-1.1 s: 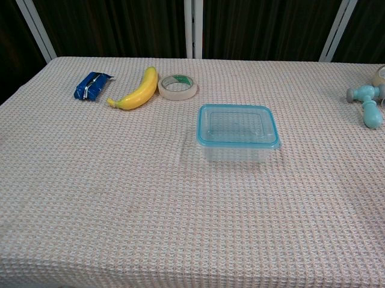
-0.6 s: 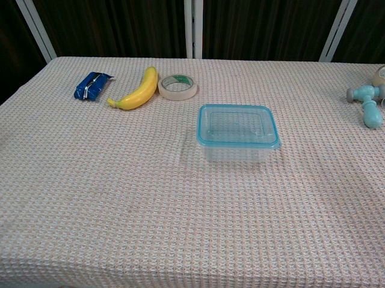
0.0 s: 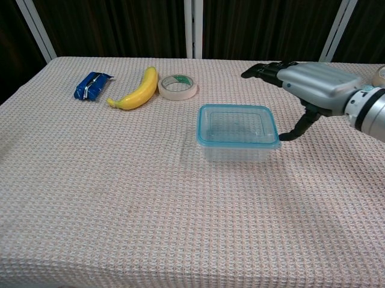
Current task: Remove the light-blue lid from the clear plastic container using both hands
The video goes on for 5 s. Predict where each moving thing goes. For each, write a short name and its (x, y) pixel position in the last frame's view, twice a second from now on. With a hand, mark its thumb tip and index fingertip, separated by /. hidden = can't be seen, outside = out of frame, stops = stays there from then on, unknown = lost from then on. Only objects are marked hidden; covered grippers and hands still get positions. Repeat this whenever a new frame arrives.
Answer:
light-blue lid: (238, 125) (195, 122) (195, 122) (195, 122) (195, 122) (195, 122) (197, 119) (200, 119) (202, 122) stops
clear plastic container: (237, 133) (195, 128) (195, 128) (195, 128) (195, 128) (195, 128) (196, 126) (199, 127) (202, 129) stops
left robot hand: outside outside outside (145, 128)/(206, 86) (156, 135)/(214, 98) (160, 140)/(215, 103) (167, 139)/(213, 102) (176, 142)/(211, 101) (183, 147)/(209, 102) (184, 149)/(210, 104) (185, 150)/(210, 105)
right robot hand: (280, 137)/(242, 76) (223, 145)/(179, 80) (304, 112)/(277, 29) (372, 99)/(359, 3) (374, 106)/(354, 4) (377, 112)/(358, 13) (357, 126)/(333, 46) (303, 142)/(276, 89) (243, 154)/(221, 120) (229, 154)/(210, 127) (232, 153)/(214, 126)

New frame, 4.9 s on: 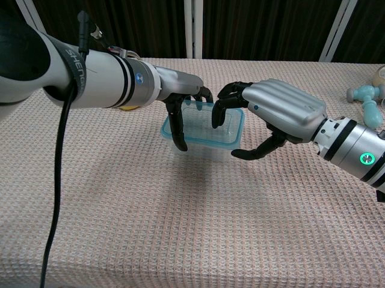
light-blue lid: (204, 124) (203, 125) (202, 123) (202, 121) (201, 119) (200, 115) (211, 104) (257, 91) (307, 102) (315, 129) (314, 131)
clear plastic container: (203, 131) (202, 132) (202, 133) (201, 134) (201, 136) (200, 135) (202, 136) (206, 139) stops
left robot hand: (185, 150)/(211, 105) (184, 151)/(210, 106) (182, 153)/(209, 107) (183, 155)/(209, 108) (182, 156)/(210, 109) (176, 152)/(208, 102) (152, 135)/(184, 83) (105, 113)/(130, 56) (67, 102)/(88, 40) outside outside
right robot hand: (233, 153)/(215, 127) (231, 152)/(212, 125) (230, 148)/(213, 121) (229, 142)/(216, 116) (227, 133)/(222, 116) (223, 122)/(220, 115) (232, 108)/(229, 101) (277, 88)/(274, 81) (339, 102)/(323, 72) (368, 134)/(332, 67) outside

